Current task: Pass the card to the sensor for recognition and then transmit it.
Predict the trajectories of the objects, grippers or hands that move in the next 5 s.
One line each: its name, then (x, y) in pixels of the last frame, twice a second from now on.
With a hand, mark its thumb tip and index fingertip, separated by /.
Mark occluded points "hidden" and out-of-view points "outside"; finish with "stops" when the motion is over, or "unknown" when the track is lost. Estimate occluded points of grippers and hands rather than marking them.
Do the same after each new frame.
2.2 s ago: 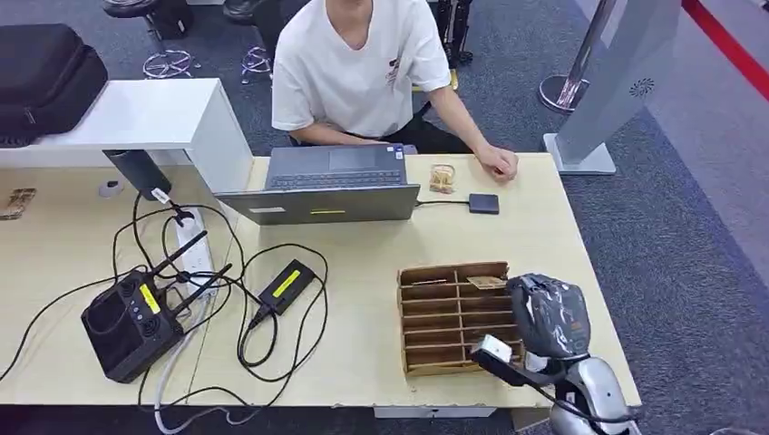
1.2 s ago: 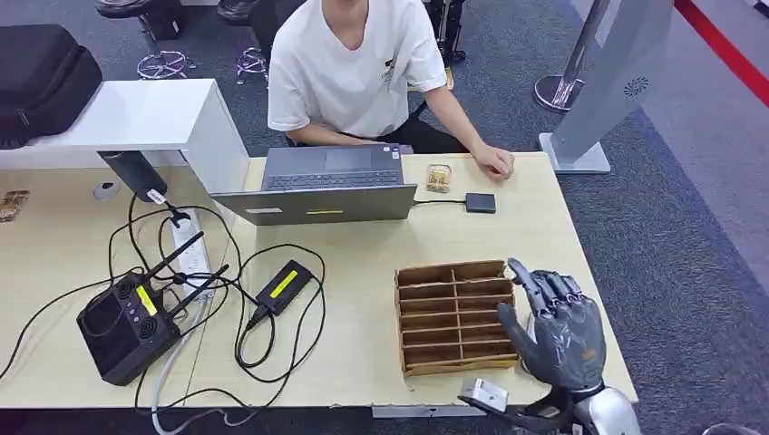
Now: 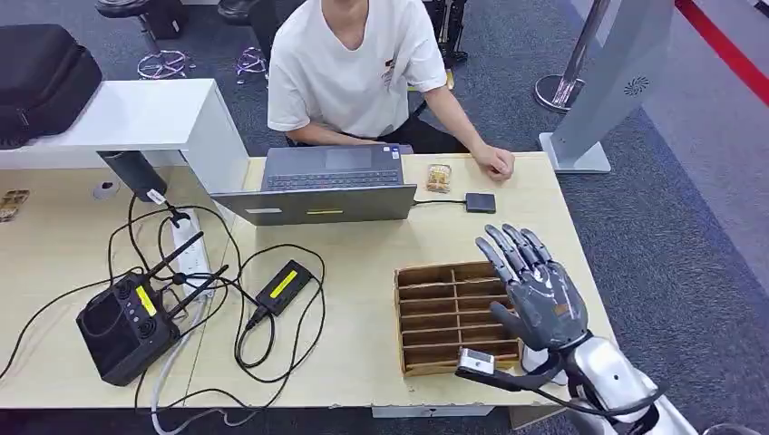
robot hand: (493, 306)/(478, 240) (485, 304)/(467, 240) (477, 304)/(459, 239) (483, 296)/(470, 230) (494, 291)/(486, 223) (503, 279)/(498, 255) (506, 274)/(502, 264) (506, 275)/(502, 267) (502, 285)/(497, 257) (497, 302)/(491, 236) (484, 291)/(479, 224)

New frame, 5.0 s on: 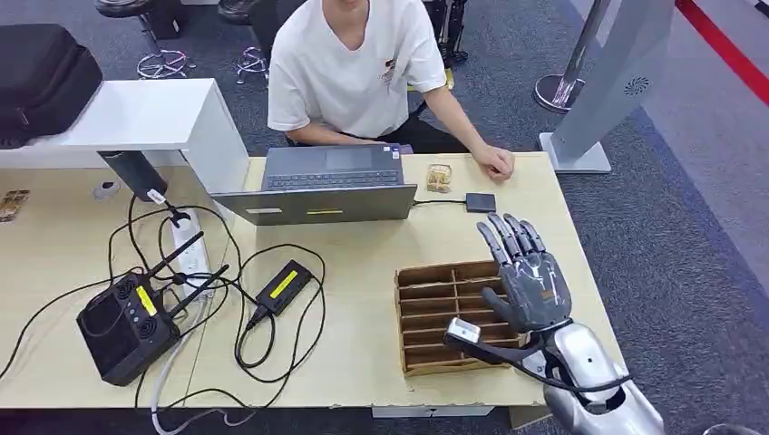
robot hand: (484, 291)/(479, 224) (473, 297)/(467, 231) (473, 299)/(467, 232) (475, 300)/(469, 233) (479, 299)/(474, 232) (483, 297)/(480, 234) (492, 290)/(488, 249) (500, 284)/(496, 265) (499, 279)/(498, 257) (490, 282)/(493, 230) (492, 288)/(494, 227)

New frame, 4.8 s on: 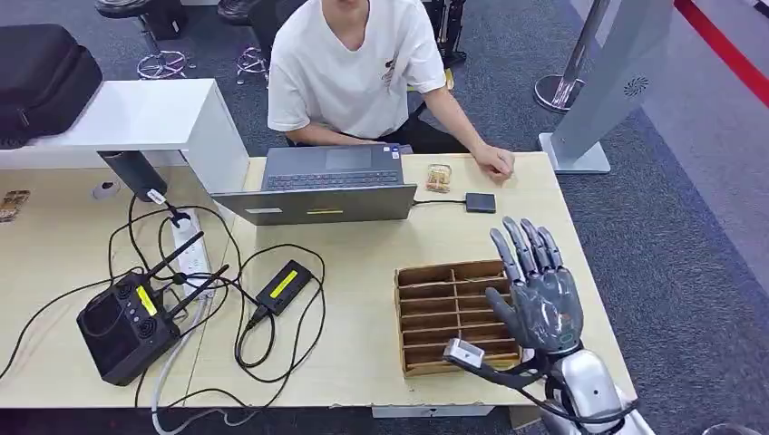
robot hand: (489, 290)/(494, 230) (496, 287)/(494, 223) (497, 288)/(495, 224) (488, 291)/(486, 225) (481, 283)/(477, 247) (480, 272)/(473, 261) (485, 262)/(476, 253) (485, 260)/(481, 228) (487, 280)/(476, 220) (488, 292)/(469, 228) (482, 284)/(469, 247)
human hand on the right: (490, 174)/(501, 178) (490, 174)/(501, 178) (490, 174)/(501, 178) (490, 174)/(501, 178) (490, 174)/(501, 178) (490, 174)/(501, 178) (490, 174)/(501, 178) (489, 173)/(499, 177) (453, 172)/(472, 181) (428, 170)/(449, 183) (428, 169)/(447, 181)

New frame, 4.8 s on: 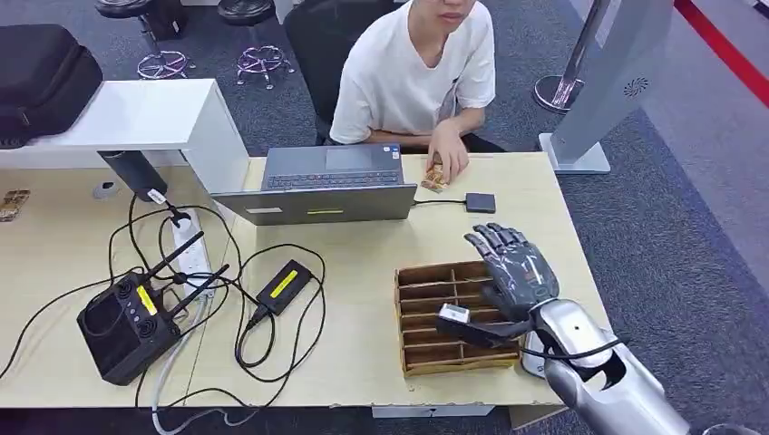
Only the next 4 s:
tan printed card: (484, 285) hidden hidden (484, 280) (485, 261) hidden hidden hidden (440, 177)
robot hand: (484, 290)/(466, 236) (478, 276)/(472, 264) (478, 278)/(473, 266) (479, 271)/(476, 262) (481, 251)/(477, 243) (471, 207)/(463, 185) (458, 157)/(445, 118) (471, 133)/(463, 69) (502, 141)/(506, 55)
human hand on the right: (429, 169)/(446, 181) (428, 169)/(448, 181) (446, 163)/(459, 180) (457, 181)/(469, 196) (453, 200)/(494, 216) (449, 185)/(485, 199) (445, 161)/(467, 172) (439, 154)/(452, 163) (431, 166)/(446, 173)

